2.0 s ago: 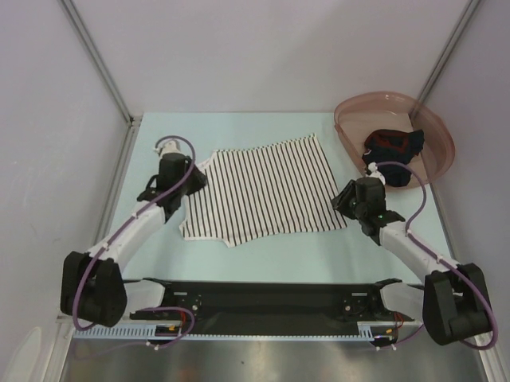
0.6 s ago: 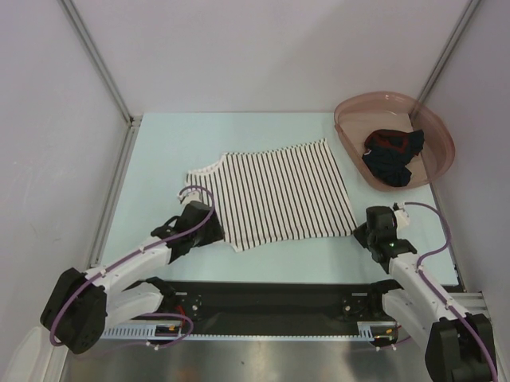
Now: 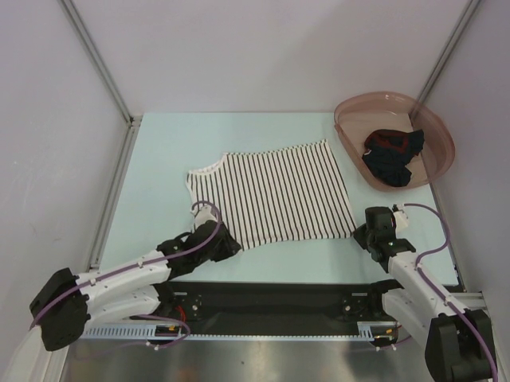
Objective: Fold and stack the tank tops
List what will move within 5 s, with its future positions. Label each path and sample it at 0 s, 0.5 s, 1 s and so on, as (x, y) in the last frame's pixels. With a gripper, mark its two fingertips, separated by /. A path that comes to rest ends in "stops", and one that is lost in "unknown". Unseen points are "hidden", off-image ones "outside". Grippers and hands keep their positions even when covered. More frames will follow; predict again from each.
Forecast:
robot's left gripper: (233, 248)/(240, 246) (235, 253)/(245, 249) (243, 245)/(243, 245) (235, 249)/(235, 249) (229, 241)/(229, 241) (225, 225)/(225, 225) (225, 221)/(225, 221) (228, 218)/(228, 218) (227, 217)/(227, 217) (229, 211)/(229, 211) (230, 209)/(230, 209)
robot's right gripper: (356, 233)/(356, 233) (355, 233)/(355, 233) (355, 233)/(355, 233) (357, 231)/(357, 231) (356, 220)/(356, 220) (350, 204)/(350, 204) (345, 190)/(345, 190) (344, 188)/(344, 188) (342, 188)/(342, 188) (345, 185)/(345, 185) (347, 183)/(347, 183)

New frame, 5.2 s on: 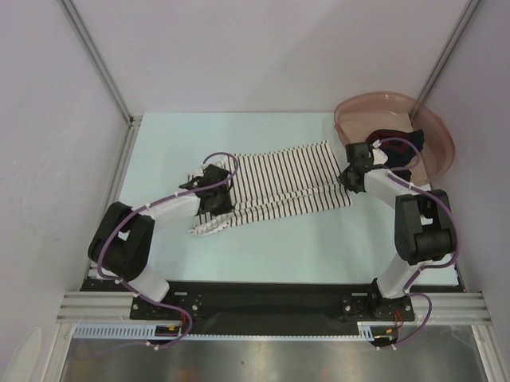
black-and-white striped tank top: (271, 186) (271, 186) (271, 186) (270, 186) (268, 187) (267, 190) (271, 194) (274, 198) stops
robot's left gripper: (230, 210)/(230, 210) (212, 202)/(231, 197) (204, 218)/(229, 214) (190, 220)/(213, 212) (181, 219)/(203, 207) (177, 221)/(199, 208) (179, 227)/(196, 215) (188, 227)/(190, 225) (186, 219)/(186, 219) (172, 218)/(191, 203) (182, 215)/(202, 204)
robot's right gripper: (346, 183)/(346, 183) (346, 174)/(353, 180) (345, 196)/(351, 200) (344, 200)/(350, 205) (349, 202)/(349, 202) (345, 227)/(345, 227) (353, 238)/(354, 240) stops

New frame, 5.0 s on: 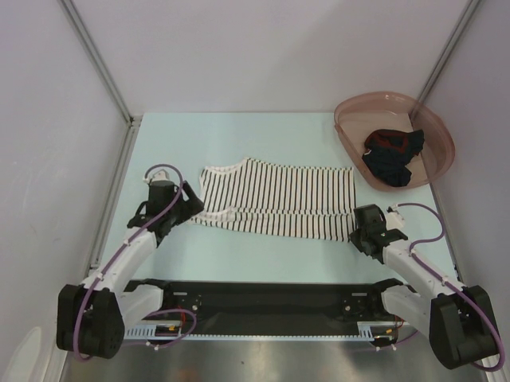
black-and-white striped tank top: (276, 200) (276, 200) (276, 201) (276, 201) (274, 202) (265, 204) (256, 208) stops
robot's left gripper: (182, 215)/(202, 204) (207, 218)/(227, 212) (197, 198)/(218, 191) (198, 183)/(208, 180) (201, 185)/(201, 185) (186, 192)/(186, 192) (165, 205)/(178, 195) (166, 188)/(185, 176) (187, 174)/(210, 166) (204, 167)/(223, 162) (208, 168)/(226, 164)
robot's right gripper: (356, 239)/(356, 239) (355, 239)/(355, 239) (355, 241)/(355, 241) (355, 242)/(355, 242) (354, 242)/(354, 242) (347, 243)/(347, 243) (337, 240)/(343, 246) (335, 205)/(348, 210) (318, 170)/(328, 172) (324, 168)/(331, 169) (328, 172)/(332, 172)

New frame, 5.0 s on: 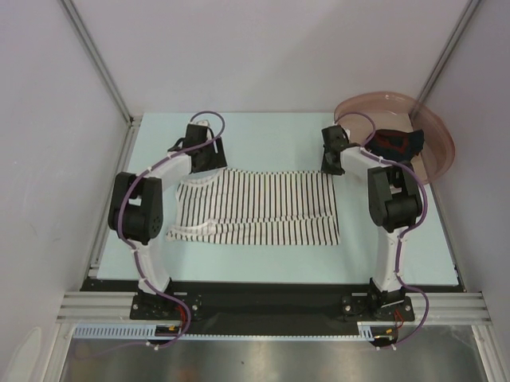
robot's left gripper: (208, 168)/(226, 164) (212, 166)/(226, 164) (221, 169)/(223, 169) (221, 166)/(221, 166) (220, 168)/(220, 168) (217, 171)/(217, 171) (216, 182)/(216, 182) (216, 186)/(216, 186) (215, 193)/(215, 193) (215, 197)/(215, 197) (214, 202)/(214, 202)
robot's right gripper: (328, 172)/(333, 173) (329, 170)/(329, 170) (328, 170)/(328, 170) (328, 171)/(328, 171) (331, 165)/(331, 165) (333, 170)/(333, 170) (332, 171)/(332, 171) (335, 175)/(335, 175) (335, 179)/(335, 179) (338, 184)/(338, 184) (338, 192)/(338, 192)

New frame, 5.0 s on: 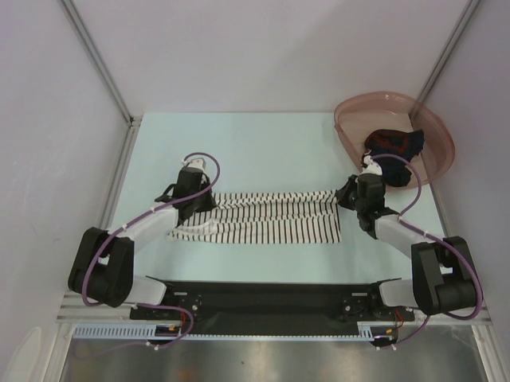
robot's left gripper: (214, 202)/(214, 202) (214, 207)/(214, 207) (210, 208)/(213, 208) (203, 208)/(216, 206) (218, 210)/(228, 209) (220, 212)/(228, 211) (219, 212)/(227, 212) (224, 209)/(232, 209) (266, 198)/(272, 200) (287, 215)/(292, 217) (288, 220)/(293, 221)
robot's right gripper: (338, 193)/(338, 193) (339, 197)/(339, 197) (341, 200)/(343, 201) (322, 191)/(324, 192) (308, 203)/(310, 203) (313, 212)/(314, 212) (318, 210)/(319, 210) (322, 200)/(323, 200) (326, 212)/(327, 212) (326, 222)/(326, 222) (328, 215)/(328, 215)

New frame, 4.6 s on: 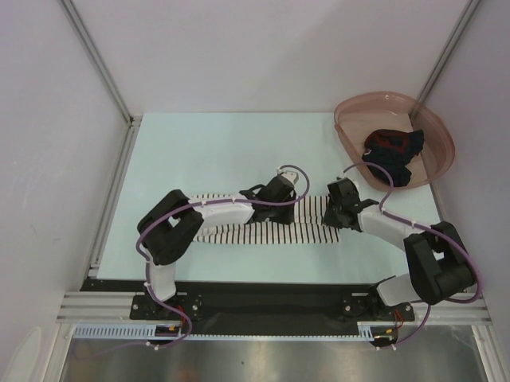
black-and-white striped tank top: (256, 219) (256, 219) (256, 219) (256, 219) (257, 219) (259, 220) (255, 215) (254, 207) stops
robot's left gripper: (288, 218)/(293, 219) (288, 220)/(293, 221) (255, 220)/(269, 222) (210, 239)/(226, 235) (195, 245)/(207, 237) (190, 224)/(201, 213) (220, 179)/(230, 171) (250, 145)/(270, 138) (211, 156)/(236, 150) (209, 240)/(233, 239) (222, 265)/(242, 265)
robot's right gripper: (327, 221)/(327, 221) (332, 217)/(332, 217) (333, 214)/(333, 214) (319, 209)/(324, 210) (320, 210)/(322, 211) (315, 219)/(318, 220) (284, 240)/(288, 240) (246, 251)/(254, 250) (257, 253)/(270, 250) (274, 264)/(287, 264) (276, 269)/(276, 269)

